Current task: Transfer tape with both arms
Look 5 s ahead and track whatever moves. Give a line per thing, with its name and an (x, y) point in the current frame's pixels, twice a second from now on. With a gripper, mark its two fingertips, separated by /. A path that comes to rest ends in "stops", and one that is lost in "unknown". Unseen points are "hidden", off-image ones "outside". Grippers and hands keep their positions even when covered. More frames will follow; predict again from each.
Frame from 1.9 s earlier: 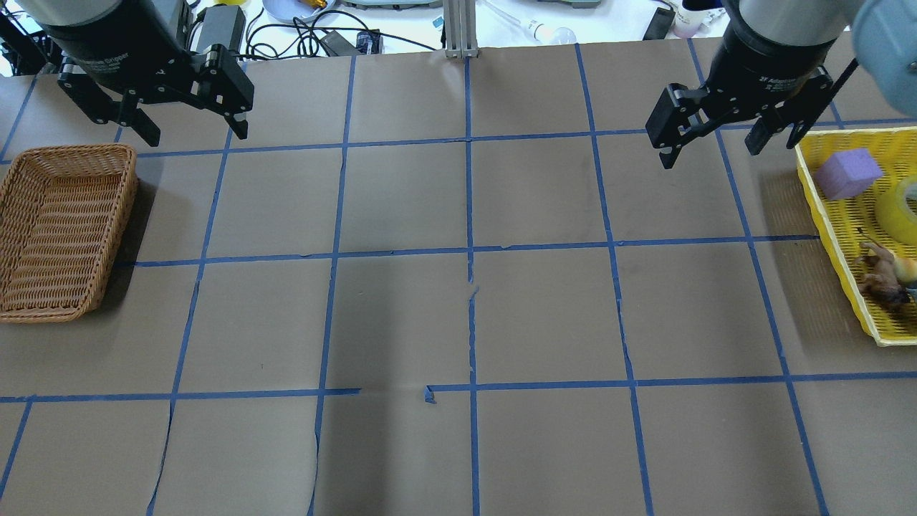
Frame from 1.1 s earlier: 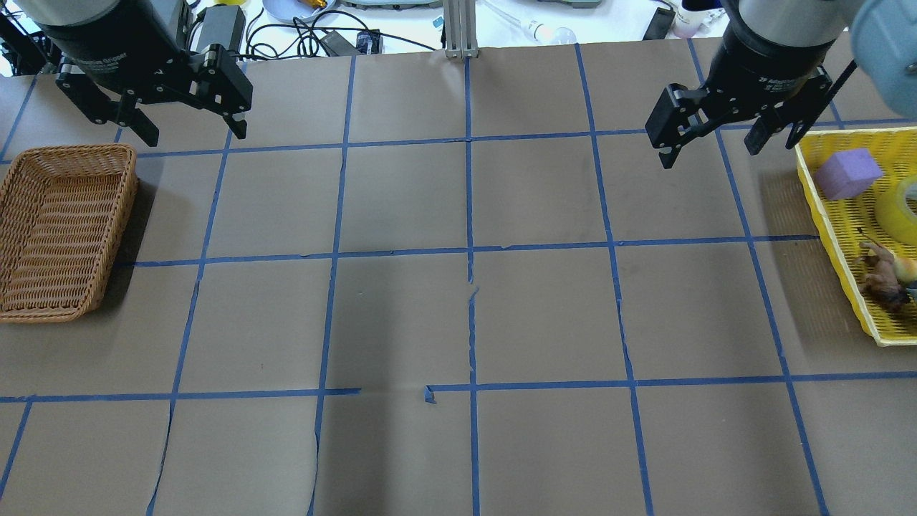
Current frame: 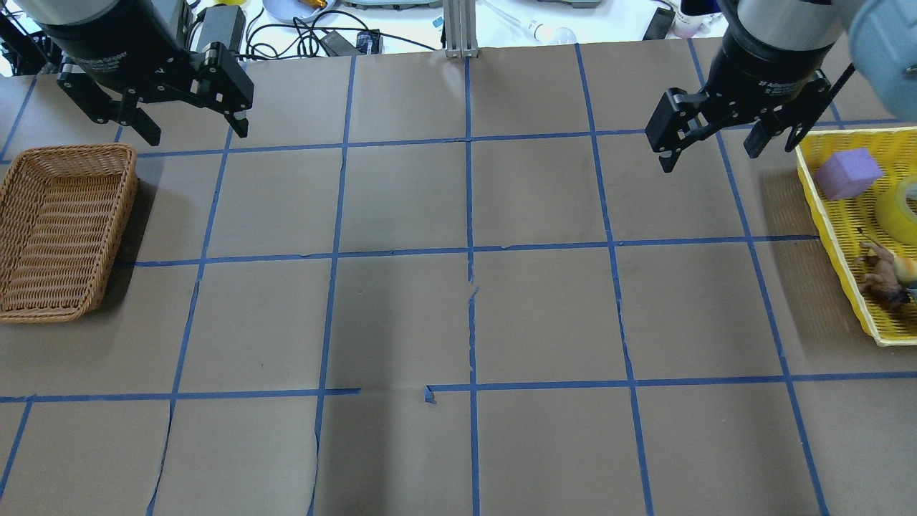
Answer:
robot's right gripper: (668, 165)/(747, 152) (668, 166)/(747, 153) (669, 167)/(748, 153) (671, 168)/(749, 152) (671, 168)/(750, 153) (669, 168)/(747, 154) (670, 169)/(749, 154) (705, 163)/(779, 148) (847, 143)/(911, 117) outside outside

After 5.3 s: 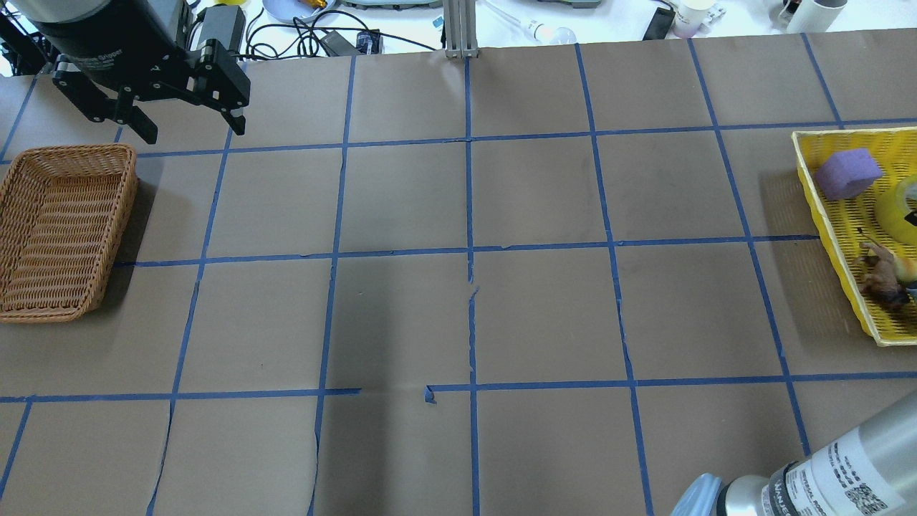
yellow tape roll: (908, 211) (908, 211) (913, 205) (913, 176) (833, 150) (643, 179) (510, 234) (477, 258) stops
robot's left gripper: (158, 138)/(239, 128) (159, 138)/(240, 129) (159, 138)/(240, 129) (158, 138)/(239, 129) (158, 138)/(239, 129) (158, 138)/(239, 129) (157, 138)/(238, 129) (157, 138)/(238, 129) (161, 138)/(242, 129) (201, 142)/(277, 133) (356, 168)/(416, 160)
robot's right gripper: outside (906, 229)/outside outside outside (820, 148)/(833, 143) (593, 172)/(606, 171) (465, 228)/(477, 230) (441, 248)/(462, 252) (431, 231)/(481, 238) (534, 162)/(594, 163) (655, 141)/(727, 135)

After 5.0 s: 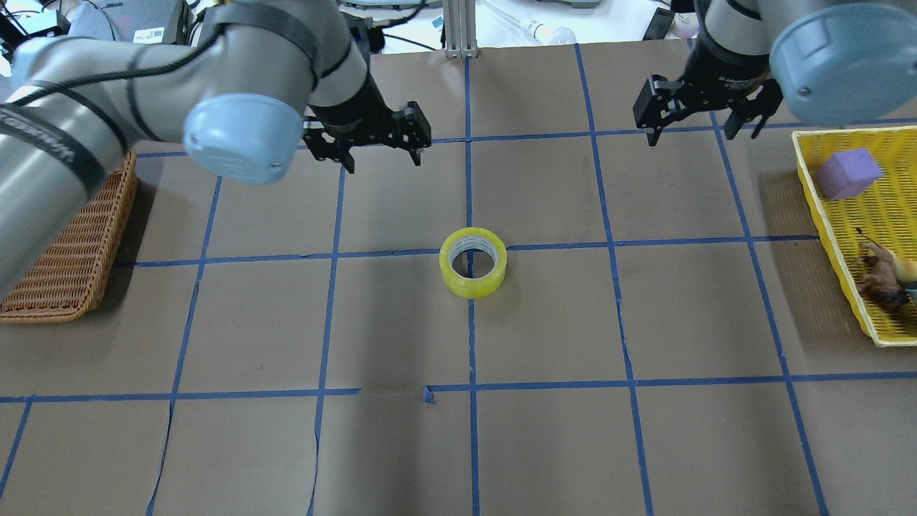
yellow tape roll: (473, 262) (473, 262) (473, 262) (476, 260) (366, 237) (251, 214) (137, 191) (106, 204) (83, 220) (70, 229) (70, 229)
robot's left gripper: (353, 167)/(413, 159) (410, 217)/(460, 215) (426, 250)/(469, 250) (443, 259)/(460, 259) (407, 223)/(419, 223) (251, 173)/(264, 173) (103, 186)/(116, 187) (19, 200)/(30, 202) (36, 216)/(46, 218) (35, 195)/(66, 202) (90, 150)/(141, 153)
robot's right gripper: (654, 140)/(725, 134) (653, 158)/(728, 152) (652, 161)/(728, 154) (648, 165)/(724, 157) (643, 172)/(719, 163) stops

